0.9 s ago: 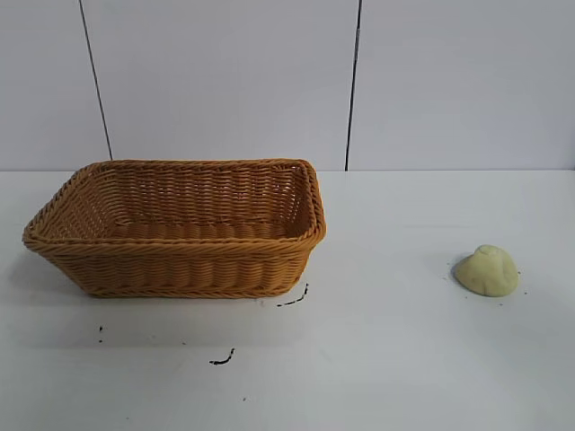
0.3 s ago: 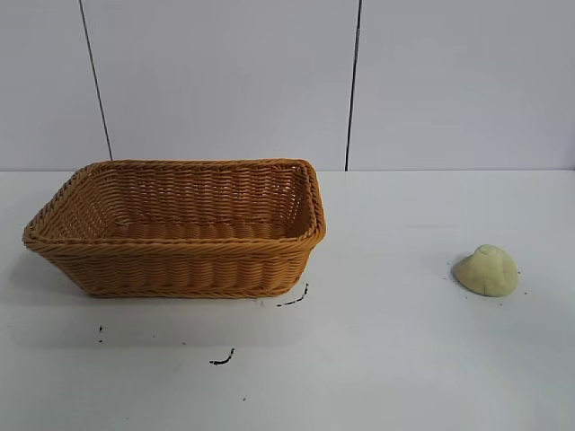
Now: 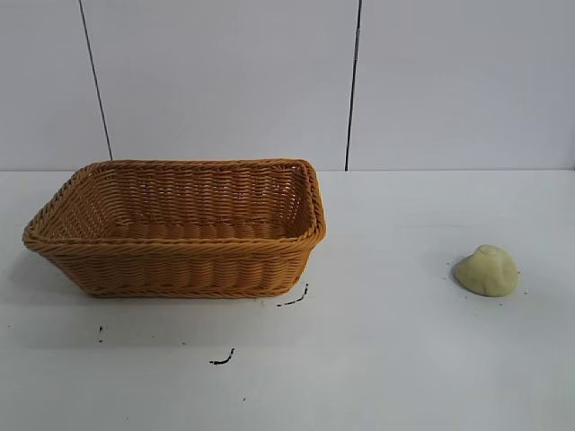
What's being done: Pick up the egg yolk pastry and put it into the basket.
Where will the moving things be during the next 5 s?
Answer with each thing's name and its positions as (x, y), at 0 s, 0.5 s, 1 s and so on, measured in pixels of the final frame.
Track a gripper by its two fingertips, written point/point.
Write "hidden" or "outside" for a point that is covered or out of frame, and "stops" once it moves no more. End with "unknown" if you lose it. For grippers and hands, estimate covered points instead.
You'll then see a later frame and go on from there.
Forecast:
pale yellow egg yolk pastry: (487, 270) (487, 270) (487, 270) (487, 270) (487, 270) (487, 270) (487, 269) (490, 250) (499, 86) (436, 65) (256, 105)
black robot gripper: outside outside outside outside (454, 255)/(527, 248) (454, 272)/(523, 265) (468, 277)/(515, 266) (482, 260)/(511, 244) (491, 94)/(524, 77) (426, 74)/(459, 57) (250, 116)/(279, 98)

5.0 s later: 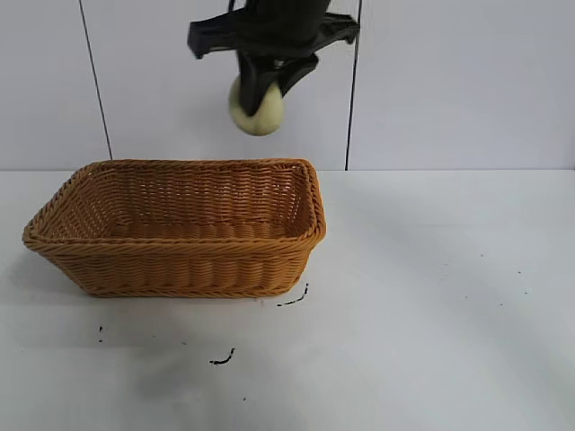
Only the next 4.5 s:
pale yellow egg yolk pastry: (256, 105) (230, 193) (219, 231) stops
black robot gripper: (250, 116)/(279, 98) (222, 201)/(251, 186) (252, 204)/(289, 193) (327, 143)/(379, 135) (422, 98)/(487, 93) outside outside outside outside outside

